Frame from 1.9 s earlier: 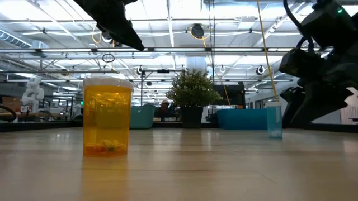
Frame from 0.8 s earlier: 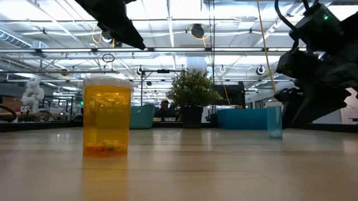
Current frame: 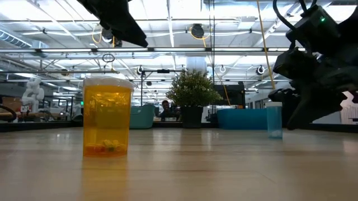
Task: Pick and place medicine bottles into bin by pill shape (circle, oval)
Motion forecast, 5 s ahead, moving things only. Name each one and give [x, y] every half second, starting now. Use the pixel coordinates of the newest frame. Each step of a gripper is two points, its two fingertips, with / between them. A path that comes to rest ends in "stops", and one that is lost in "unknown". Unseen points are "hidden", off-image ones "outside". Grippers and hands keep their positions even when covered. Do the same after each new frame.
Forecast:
small blue medicine bottle: [274, 120] [274, 120] [268, 110] [258, 93] [228, 75] [211, 70] [206, 73] [206, 73] [195, 67] [168, 56] [145, 56]
robot's left gripper: [148, 46]/[146, 39] [148, 46]/[146, 39] [148, 45]/[146, 39] [150, 52]/[151, 47] [181, 47]/[181, 38] [200, 59]/[204, 51] [208, 67]/[213, 63] [210, 65]/[212, 63] [204, 59]/[206, 56] [169, 43]/[171, 41] [141, 52]/[143, 52]
robot's right gripper: [286, 128]/[275, 128] [284, 141]/[271, 140] [275, 138]/[269, 137] [257, 108]/[252, 109] [220, 80]/[218, 84] [204, 89]/[203, 91] [199, 84]/[198, 86] [199, 83]/[198, 85] [199, 79]/[198, 82] [218, 79]/[214, 84] [233, 71]/[227, 77]

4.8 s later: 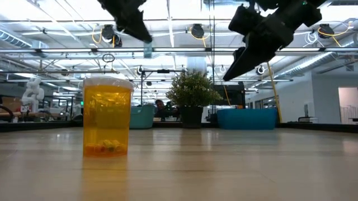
small blue medicine bottle: [148, 47] [141, 68] [134, 90] [131, 105] [131, 109] hidden hidden hidden hidden hidden hidden
robot's left gripper: [150, 43]/[152, 42] [137, 72]/[140, 72] [133, 85]/[137, 85] [132, 104]/[135, 104] [135, 113]/[138, 114] [134, 115]/[138, 115] [133, 115]/[139, 116] [132, 106]/[138, 106] [133, 79]/[137, 77] [128, 63]/[128, 59] [115, 52]/[111, 43]
robot's right gripper: [230, 75]/[225, 80] [237, 73]/[230, 79] [226, 67]/[220, 74] [221, 68]/[217, 74] [221, 68]/[217, 74] [222, 68]/[217, 74] [222, 69]/[217, 74] [224, 72]/[219, 77] [225, 74]/[220, 79] [225, 73]/[219, 77] [231, 70]/[222, 75]

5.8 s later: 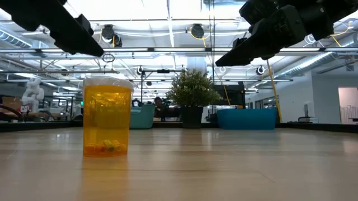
large orange medicine bottle: [107, 117] [107, 117] [107, 117] [86, 126] [58, 131] [52, 132] [52, 132] [52, 132] [50, 132] [46, 133] [44, 133]
robot's left gripper: [103, 52]/[81, 32] [112, 35]/[78, 8] [134, 50]/[107, 30] [132, 88]/[106, 81] [127, 97]/[106, 93] [57, 60]/[25, 41] [66, 68]/[68, 46] [73, 102]/[91, 90] [69, 130]/[92, 127] [69, 134]/[89, 134] [67, 133]/[93, 134]
robot's right gripper: [226, 58]/[217, 65] [225, 57]/[217, 64] [226, 57]/[217, 64] [228, 54]/[219, 64] [235, 49]/[224, 62] [235, 47]/[226, 64] [232, 50]/[225, 64] [238, 49]/[230, 64] [244, 41]/[233, 59] stops

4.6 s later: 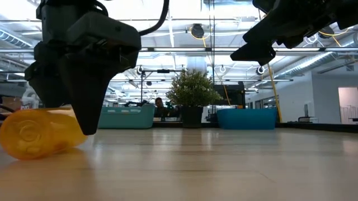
robot's left gripper: [68, 134]/[89, 134] [71, 131]/[96, 132] [87, 72]/[80, 54] [118, 55]/[70, 49] [112, 65]/[54, 75] [89, 79]/[41, 79] [89, 83]/[53, 73] [87, 92]/[47, 85] [79, 102]/[42, 100] [75, 122]/[36, 133] [83, 121]/[52, 134]
robot's right gripper: [243, 40]/[232, 58] [243, 40]/[232, 58] [253, 49]/[238, 64] [268, 52]/[248, 68] [265, 49]/[250, 70] [261, 49]/[248, 70] [246, 45]/[239, 66] [250, 43]/[239, 64] stops

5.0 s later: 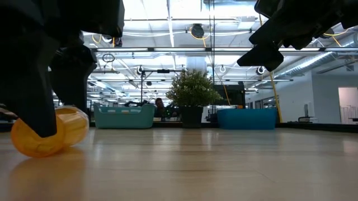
large orange medicine bottle: [49, 131] [56, 130] [65, 130] [73, 130] [73, 130] [73, 130] [75, 130] [75, 130] [74, 130] [104, 109] [154, 73]
robot's left gripper: [83, 121]/[52, 134] [89, 120]/[57, 132] [108, 89]/[87, 89] [75, 93]/[73, 91] [62, 95]/[86, 91] [59, 104]/[101, 93] [57, 131]/[103, 124] [61, 148]/[103, 145] [68, 147]/[102, 145] [108, 121]/[129, 117] [195, 49]/[205, 45]
robot's right gripper: [249, 42]/[239, 63] [248, 42]/[238, 63] [230, 36]/[226, 57] [230, 35]/[226, 57] [227, 44]/[222, 59] [245, 47]/[230, 62] [251, 49]/[232, 63] [250, 50]/[232, 63] [254, 56]/[234, 68] [254, 57]/[234, 68] [227, 14]/[213, 34]

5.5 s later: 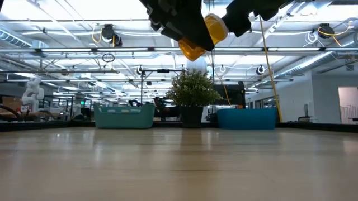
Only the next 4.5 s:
large orange medicine bottle: [204, 37] [205, 39] [214, 30] [216, 31] [222, 37] [229, 56] [232, 64] [237, 90] [236, 102] [236, 107]
robot's left gripper: [205, 49]/[213, 47] [206, 50]/[215, 49] [215, 42]/[224, 40] [214, 42]/[225, 39] [191, 49]/[208, 47] [163, 67]/[178, 69] [167, 69]/[177, 73] [171, 72]/[181, 76] [175, 71]/[184, 75] [176, 71]/[184, 74]
robot's right gripper: [225, 15]/[212, 32] [223, 17]/[210, 33] [223, 21]/[210, 34] [221, 22]/[212, 32] [229, 27]/[219, 35] [230, 57]/[226, 59] [231, 62]/[231, 61] [235, 87]/[235, 84] [235, 97]/[235, 94] [235, 109]/[235, 107]

